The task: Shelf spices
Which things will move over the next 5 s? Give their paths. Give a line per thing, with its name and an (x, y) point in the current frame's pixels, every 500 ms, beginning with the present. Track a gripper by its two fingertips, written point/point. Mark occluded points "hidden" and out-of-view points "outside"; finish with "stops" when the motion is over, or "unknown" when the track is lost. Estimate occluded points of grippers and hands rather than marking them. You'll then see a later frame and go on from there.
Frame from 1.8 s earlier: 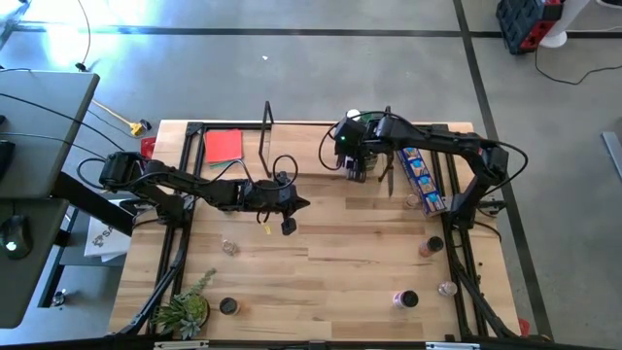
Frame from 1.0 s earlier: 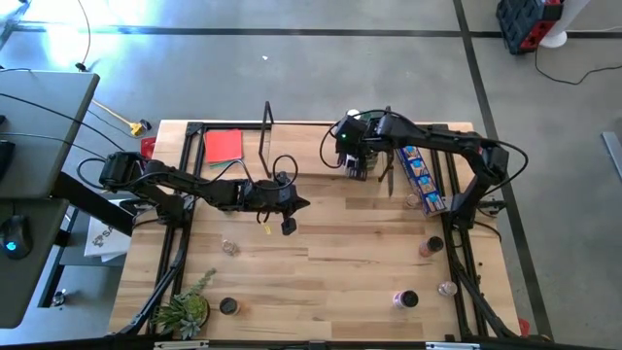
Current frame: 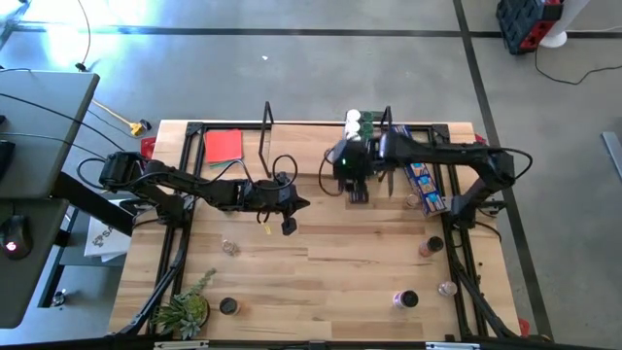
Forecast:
robot's left gripper: (310, 203)/(310, 203) (310, 203)/(310, 203) (310, 203)/(310, 203) (310, 203)/(310, 203) (311, 202)/(311, 202) (311, 202)/(311, 202) (311, 202)/(311, 202) (312, 202)/(312, 202) (312, 206)/(312, 206) (305, 237)/(305, 237) (298, 252)/(298, 252)
robot's right gripper: (346, 184)/(346, 170) (349, 176)/(349, 174) (354, 168)/(355, 167) (357, 166)/(357, 165) (371, 169)/(371, 167) (370, 167)/(371, 166) (366, 167)/(366, 166) (373, 164)/(373, 163) (385, 214)/(386, 213) (412, 253)/(412, 241) (437, 251)/(440, 233)

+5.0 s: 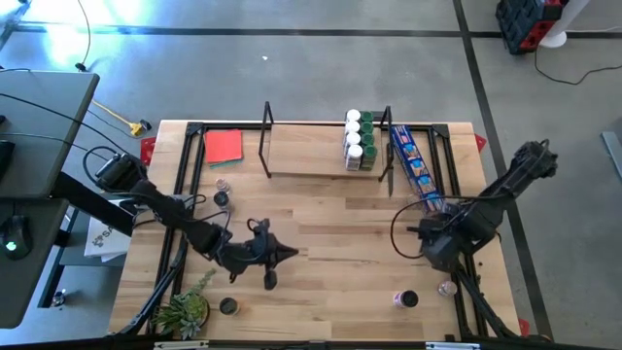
black-lidded red spice jar: hidden hidden (391, 234) (330, 225) (318, 224) (318, 224) (318, 224) (318, 224) (318, 224) (319, 224) (327, 187)
robot's left gripper: (298, 252)/(298, 252) (299, 251)/(299, 251) (300, 246)/(300, 246) (301, 244)/(301, 244) (298, 251)/(298, 251) (300, 224)/(305, 237) (310, 215)/(317, 230) (315, 212)/(322, 228) (318, 209)/(324, 226) (321, 215)/(325, 228) (328, 191)/(333, 203)
robot's right gripper: (437, 251)/(440, 233) (434, 253)/(437, 236) (401, 256)/(404, 244) (339, 234)/(340, 223) (331, 226)/(332, 206) (369, 267)/(375, 246) (364, 274)/(373, 256) (357, 266)/(367, 248) stops

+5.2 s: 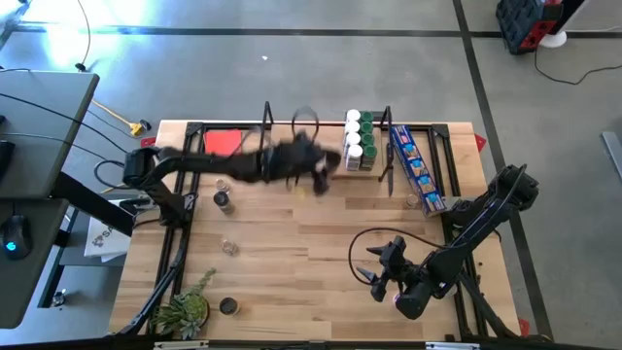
black-lidded red spice jar: (331, 163) (333, 141) (331, 125) stops
robot's left gripper: (333, 151)/(338, 163) (333, 119)/(339, 127) (330, 114)/(337, 123) (331, 113)/(339, 123) (324, 121)/(330, 134) (266, 192)/(271, 202) (235, 224)/(240, 232) (219, 201)/(234, 209) (212, 193)/(229, 199) (215, 186)/(232, 192) (220, 187)/(233, 192)

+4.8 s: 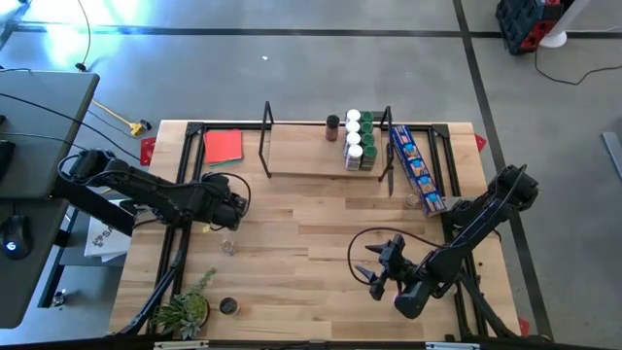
black-lidded herb jar: hidden hidden (306, 193) hidden hidden hidden hidden hidden hidden (330, 142) (331, 141)
robot's left gripper: (219, 187)/(235, 193) (229, 188)/(240, 194) (301, 175)/(308, 186) (331, 140)/(339, 148) (330, 132)/(339, 141) (331, 135)/(339, 144) (332, 132)/(340, 142) (330, 130)/(340, 142) (326, 130)/(336, 145) (310, 132)/(319, 142) (314, 132)/(322, 140)
robot's right gripper: (355, 266)/(364, 247) (355, 266)/(364, 247) (356, 273)/(364, 253) (365, 293)/(371, 270) stops

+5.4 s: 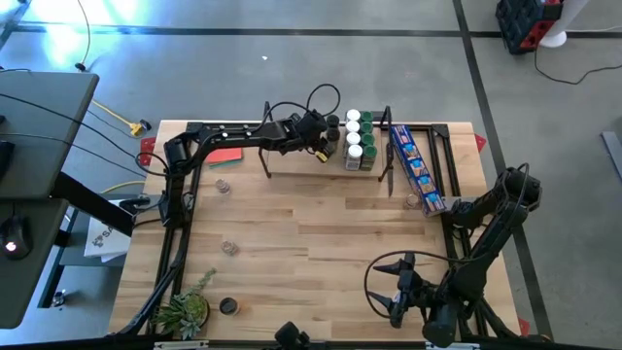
black-lidded orange spice jar: (230, 306) (230, 306) (230, 306) hidden (230, 306) (230, 306) (230, 306) hidden hidden hidden (322, 203)
robot's left gripper: (315, 131)/(324, 139) (305, 131)/(312, 140) (292, 201)/(294, 216) (245, 258)/(247, 273) (208, 272)/(212, 295) (212, 288)/(214, 311) (231, 291)/(231, 315) (231, 296)/(230, 318) (235, 296)/(234, 312) (271, 263)/(273, 278) (318, 178)/(323, 191)
robot's right gripper: (367, 291)/(373, 269) (367, 291)/(373, 269) (366, 288)/(373, 266) (364, 285)/(371, 263) (359, 278)/(368, 256) (359, 279)/(368, 257) (359, 279)/(367, 257) (359, 279)/(367, 257) (359, 279)/(367, 257) (360, 282)/(368, 259) (371, 294)/(378, 270)

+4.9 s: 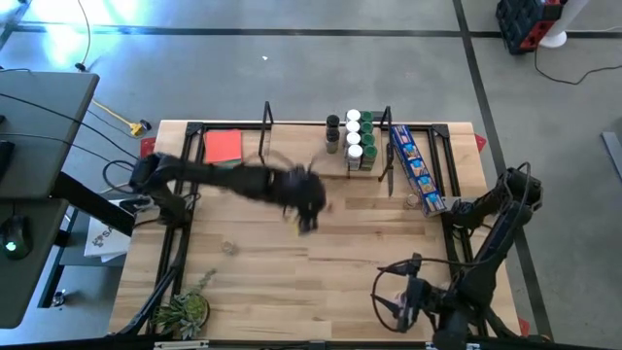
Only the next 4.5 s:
black-lidded orange spice jar: (322, 203) hidden hidden hidden hidden hidden hidden (332, 156) hidden hidden
robot's left gripper: (317, 196)/(320, 209) (324, 155)/(329, 166) (325, 148)/(331, 159) (328, 145)/(335, 158) (328, 140)/(334, 156) (321, 165)/(323, 175) (325, 157)/(328, 165) (327, 169)/(329, 177) (333, 157)/(335, 164) (336, 155)/(339, 163)

